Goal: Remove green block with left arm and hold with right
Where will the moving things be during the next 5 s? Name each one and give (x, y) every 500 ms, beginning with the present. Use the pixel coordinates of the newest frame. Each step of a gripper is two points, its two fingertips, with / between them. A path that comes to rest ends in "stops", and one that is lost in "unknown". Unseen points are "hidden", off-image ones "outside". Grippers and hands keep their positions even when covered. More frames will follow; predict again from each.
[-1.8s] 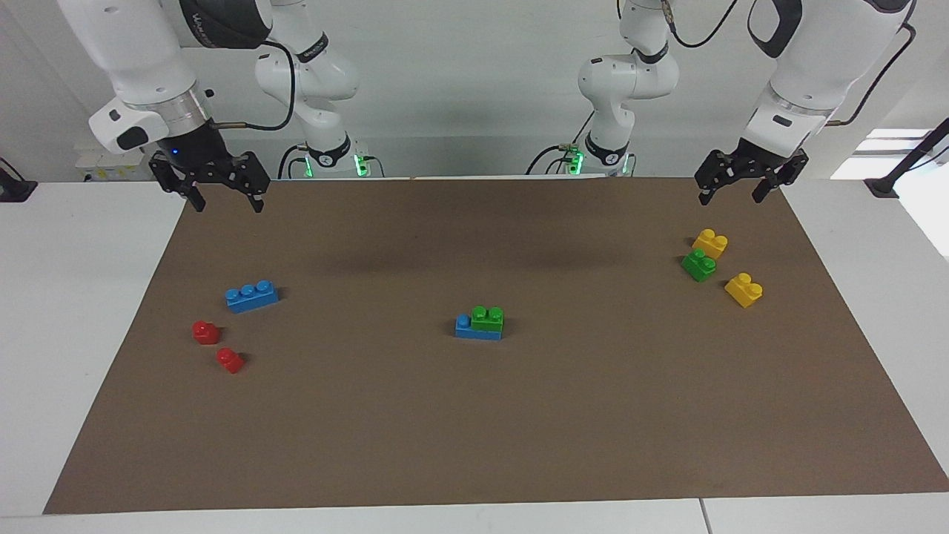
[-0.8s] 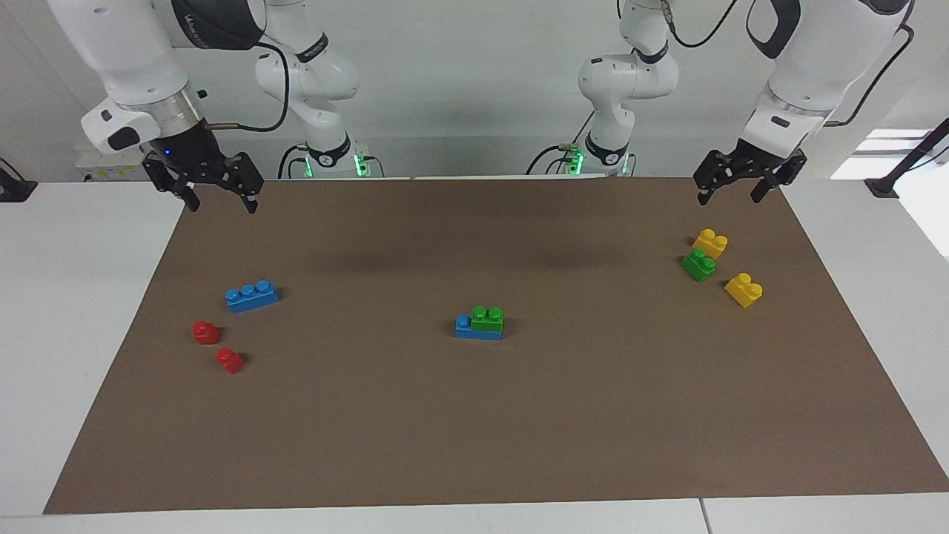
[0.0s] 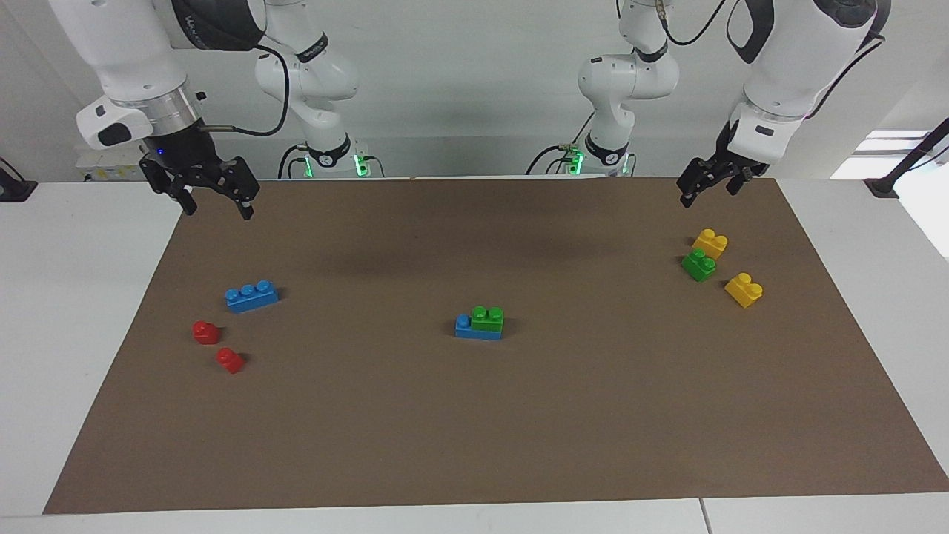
robot's left gripper: (689, 203)/(732, 191) (662, 207)/(693, 185) (625, 211)/(647, 184) (612, 213)/(625, 183) (609, 217)/(614, 185) (583, 234)/(581, 200) (553, 264)/(548, 230) (533, 279)/(527, 245) (527, 286)/(518, 251) (503, 305)/(496, 269) (503, 315)/(494, 279)
robot's right gripper: (194, 211)/(247, 216) (231, 212)/(261, 234) (288, 219)/(296, 254) (338, 248)/(337, 288) (380, 270)/(375, 311) (411, 283)/(408, 322) (429, 284)/(429, 323) (444, 296)/(444, 334) (458, 303)/(458, 339) (462, 308)/(462, 344) (462, 311)/(461, 345)

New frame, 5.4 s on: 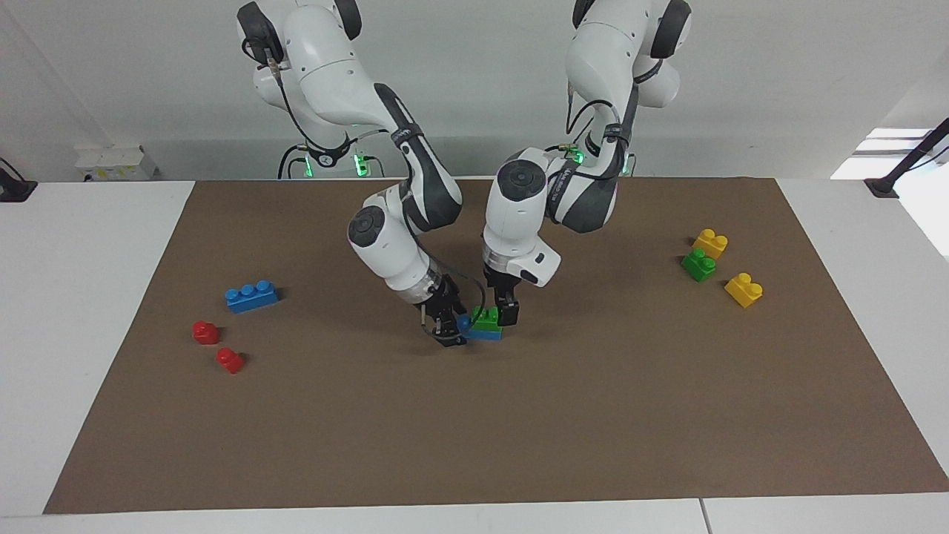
green block: (488, 319) (488, 322) (489, 323) (490, 323) (491, 322) (494, 319) (523, 297) (580, 297) (645, 303) (695, 306) (720, 309)
long blue block: (479, 328) (479, 331) (481, 332) (482, 332) (483, 332) (485, 334) (482, 335) (454, 344) (360, 338) (292, 328) (280, 325)
robot's left gripper: (503, 325)/(493, 289) (502, 332)/(491, 297) (502, 336)/(491, 302) (501, 336)/(491, 306) (499, 331)/(495, 317) (502, 327)/(498, 314) (536, 304)/(530, 290) (593, 308)/(590, 293) (658, 314)/(658, 299) (709, 318)/(710, 305) (731, 321)/(734, 310)
robot's right gripper: (463, 315)/(463, 343) (464, 324)/(463, 341) (468, 325)/(468, 338) (469, 326)/(468, 339) (469, 326)/(468, 339) (471, 327)/(470, 340) (468, 329)/(467, 342) (438, 340)/(437, 353) (342, 334)/(342, 349) (267, 323)/(266, 336) (265, 325)/(263, 338)

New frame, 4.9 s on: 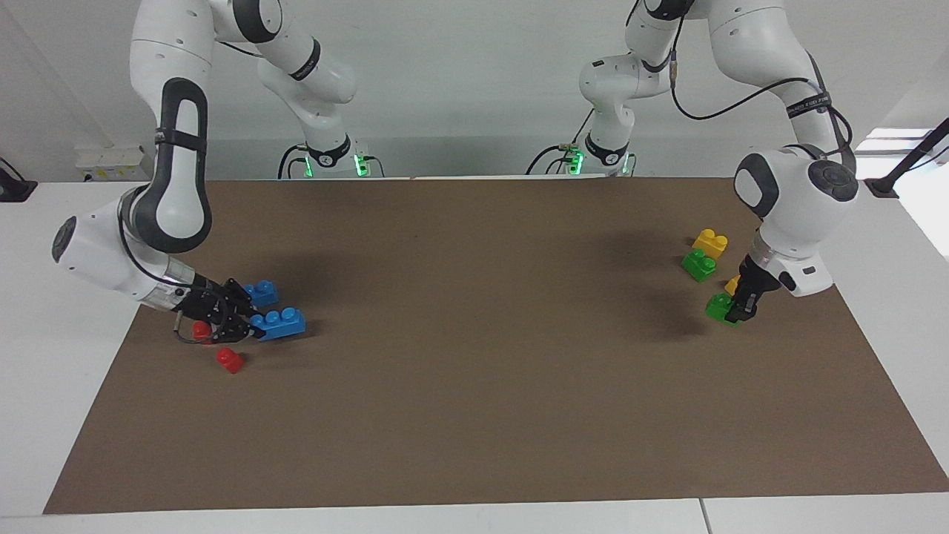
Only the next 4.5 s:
robot's left gripper: (733, 320)/(735, 308) (725, 323)/(728, 312) (720, 326)/(723, 315) (722, 327)/(726, 315) (719, 332)/(737, 308) (723, 311)/(756, 292) (720, 269)/(763, 256) (720, 216)/(770, 210) (717, 207)/(765, 202) (718, 205)/(765, 200)
robot's right gripper: (264, 322)/(263, 335) (268, 328)/(267, 341) (271, 321)/(268, 346) (242, 298)/(242, 332) (218, 269)/(244, 294) (190, 233)/(242, 238) (190, 231)/(243, 234) (189, 224)/(243, 227) stops

